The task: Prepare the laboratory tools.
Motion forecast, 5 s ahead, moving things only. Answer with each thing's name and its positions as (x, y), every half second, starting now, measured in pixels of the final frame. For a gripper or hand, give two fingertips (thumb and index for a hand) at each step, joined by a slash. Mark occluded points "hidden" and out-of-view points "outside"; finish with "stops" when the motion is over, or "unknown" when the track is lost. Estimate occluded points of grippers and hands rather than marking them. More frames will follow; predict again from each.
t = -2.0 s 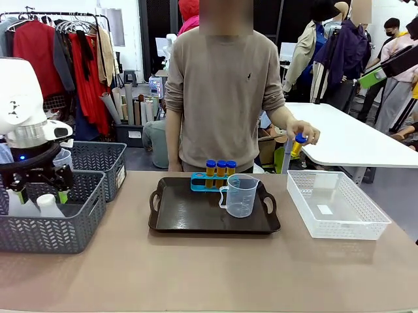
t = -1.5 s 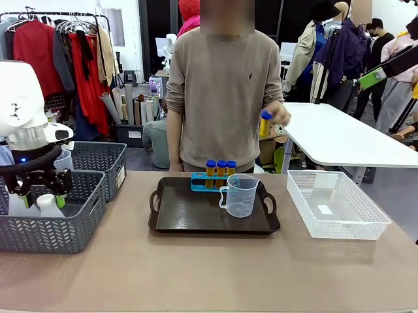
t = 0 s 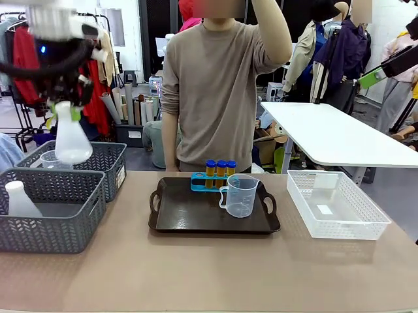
white conical flask: (72, 134) (80, 114) (87, 94) (108, 94) (150, 124) (142, 122) (120, 113) (103, 106) (137, 128) (163, 154) (181, 173)
blue-capped test tube with yellow liquid: hidden hidden hidden hidden (197, 133) (198, 155) (199, 165) (200, 174) stops
hand on the left: (178, 181)/(173, 189) (178, 181)/(173, 189) (179, 181)/(174, 189) (179, 180)/(174, 189) (181, 180)/(175, 189) (183, 179)/(178, 188) (186, 178)/(181, 187) (190, 177)/(185, 186) (191, 178)/(186, 187) outside outside
hand on the right: outside outside outside outside (202, 125)/(194, 119) (212, 136)/(204, 134) (229, 135)/(220, 132) (249, 149)/(248, 151) (263, 173)/(268, 180) outside outside
robot's left gripper: (79, 121)/(64, 117) (95, 74)/(81, 69) (96, 71)/(82, 66) (113, 82)/(99, 77) (161, 121)/(150, 117) (142, 106)/(130, 102) (104, 94)/(91, 90) (106, 96)/(93, 92) (139, 118)/(128, 113) (167, 143)/(159, 138) (186, 168)/(177, 163)

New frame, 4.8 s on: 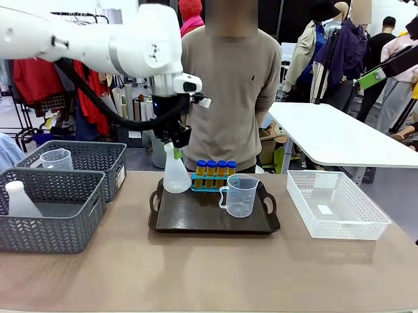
white conical flask: (176, 169) (188, 178) (185, 184) (191, 193) stops
robot's left gripper: (178, 160)/(169, 156) (189, 170)/(180, 166) (187, 175)/(179, 170) (193, 188)/(187, 182) (196, 187)/(187, 178) (200, 181)/(184, 169) (196, 162)/(178, 152) (191, 149)/(172, 139) (192, 153)/(173, 143) (174, 102)/(154, 100) (165, 53)/(146, 53)

